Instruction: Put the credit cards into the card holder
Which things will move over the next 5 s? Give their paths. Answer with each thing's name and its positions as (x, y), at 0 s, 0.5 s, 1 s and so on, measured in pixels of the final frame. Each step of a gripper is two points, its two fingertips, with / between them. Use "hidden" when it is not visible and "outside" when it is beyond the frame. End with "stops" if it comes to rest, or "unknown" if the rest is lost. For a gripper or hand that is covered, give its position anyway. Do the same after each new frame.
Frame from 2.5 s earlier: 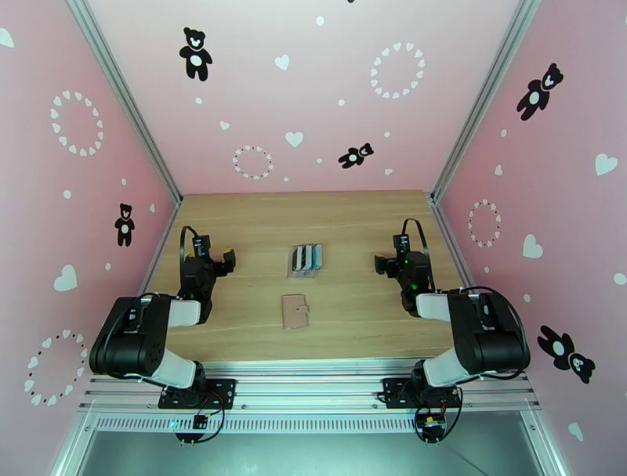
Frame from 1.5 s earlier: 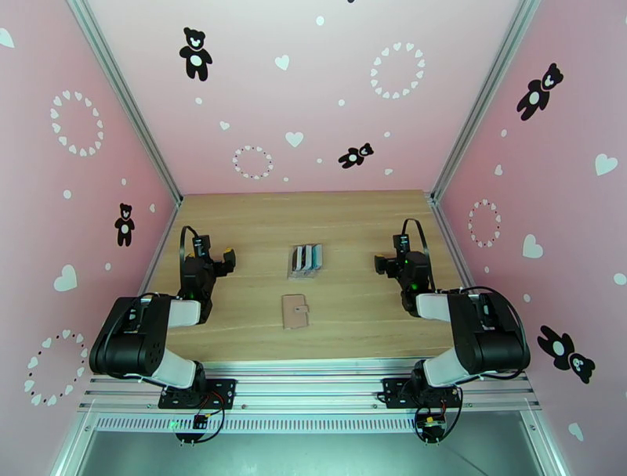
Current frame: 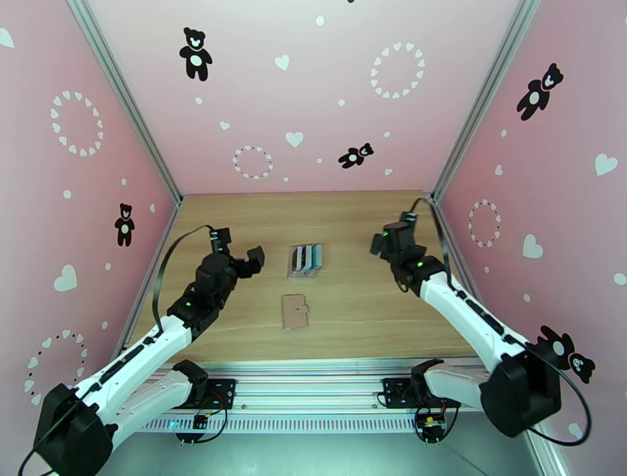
left gripper: (227, 265)/(257, 266) (231, 283)/(252, 284) (234, 301)/(247, 302) (238, 319)/(242, 319) (242, 319)/(246, 319) (245, 319)/(249, 319) (249, 318)/(253, 318) (256, 315)/(260, 315) (263, 312)/(267, 312) (273, 310)/(277, 310) (282, 309)/(285, 309)
right gripper: (377, 253)/(406, 247) (350, 278)/(374, 268) (323, 302)/(342, 290) (296, 327)/(310, 311) (293, 320)/(304, 308) (293, 316)/(303, 307) (294, 313)/(302, 306) (297, 312)/(304, 306) (301, 311)/(306, 306) (304, 310)/(308, 307) (308, 310)/(311, 307)

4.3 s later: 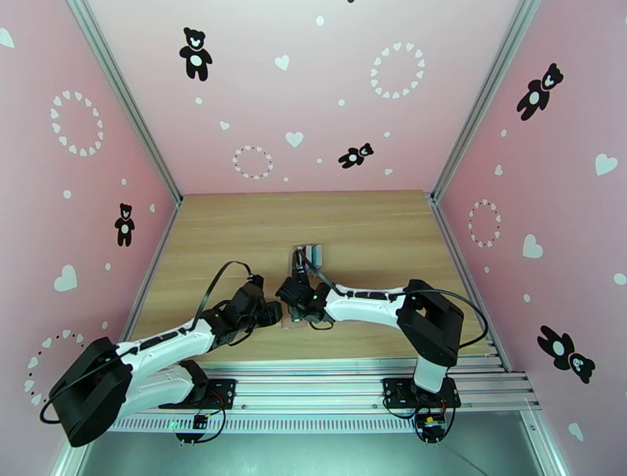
left gripper: (267, 310)/(271, 310) (281, 309)/(285, 309) (282, 309)/(286, 309) (285, 309)/(289, 309) (288, 305)/(291, 305) (282, 300)/(286, 300) (279, 305)/(283, 305) (280, 307)/(284, 307) stops

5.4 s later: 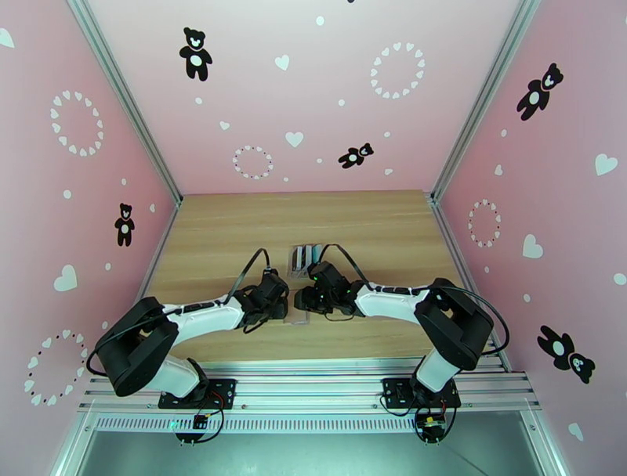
left gripper: (283, 308)/(287, 308) (273, 304)/(277, 304) (264, 307)/(268, 307) (262, 312)/(266, 312) (264, 312)/(268, 312) (267, 310)/(271, 310) (270, 308)/(274, 308) (272, 308)/(276, 308) (276, 308)/(280, 308) (285, 308)/(289, 308) (288, 308)/(292, 308)
right gripper: (306, 305)/(309, 301) (303, 302)/(306, 299) (297, 300)/(300, 296) (291, 298)/(294, 294) (287, 298)/(290, 294) (285, 297)/(288, 293) (282, 297)/(285, 293) (290, 303)/(293, 299) (299, 310)/(302, 306) (306, 305)/(309, 301) (305, 302)/(308, 299)

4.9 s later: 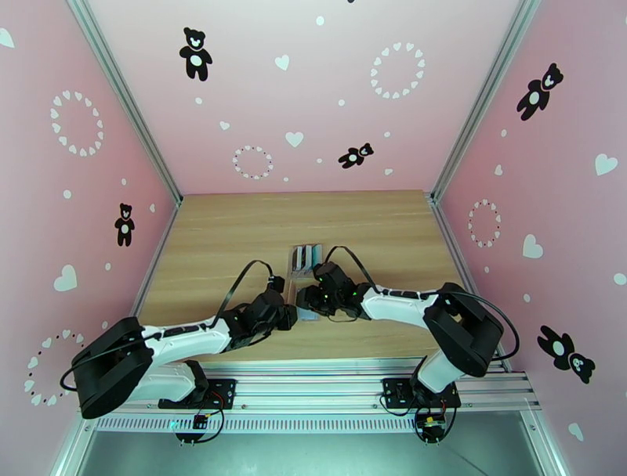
tan leather card holder: (305, 303) (299, 304) (294, 303) (290, 301) (289, 300) (291, 300) (296, 302) (303, 304) stops
left gripper: (290, 308)/(294, 308) (282, 306)/(286, 306) (279, 306)/(283, 306) (274, 303)/(277, 303) (273, 300)/(277, 300) (276, 299)/(280, 299) (280, 302)/(283, 302) (288, 306)/(292, 306) stops
right gripper: (308, 304)/(311, 300) (297, 298)/(300, 294) (290, 296)/(293, 292) (286, 294)/(289, 290) (285, 293)/(288, 289) (286, 293)/(289, 289) (289, 295)/(292, 291) (302, 296)/(305, 292) (313, 296)/(316, 292) (309, 295)/(312, 291) (306, 294)/(309, 290)

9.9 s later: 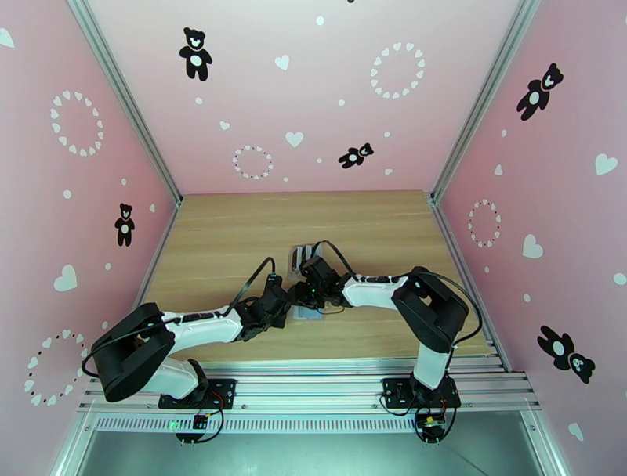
left gripper: (286, 305)/(290, 305) (282, 304)/(286, 304) (276, 298)/(280, 298) (274, 284)/(277, 284) (273, 267)/(277, 267) (275, 262)/(279, 262) (281, 264)/(285, 264) (284, 265)/(288, 265) stops
right gripper: (297, 299)/(300, 295) (296, 299)/(299, 295) (297, 295)/(300, 291) (307, 288)/(311, 284) (319, 281)/(323, 277) (326, 269)/(333, 265) (322, 263)/(333, 257) (318, 262)/(329, 257) (316, 262)/(327, 257) stops

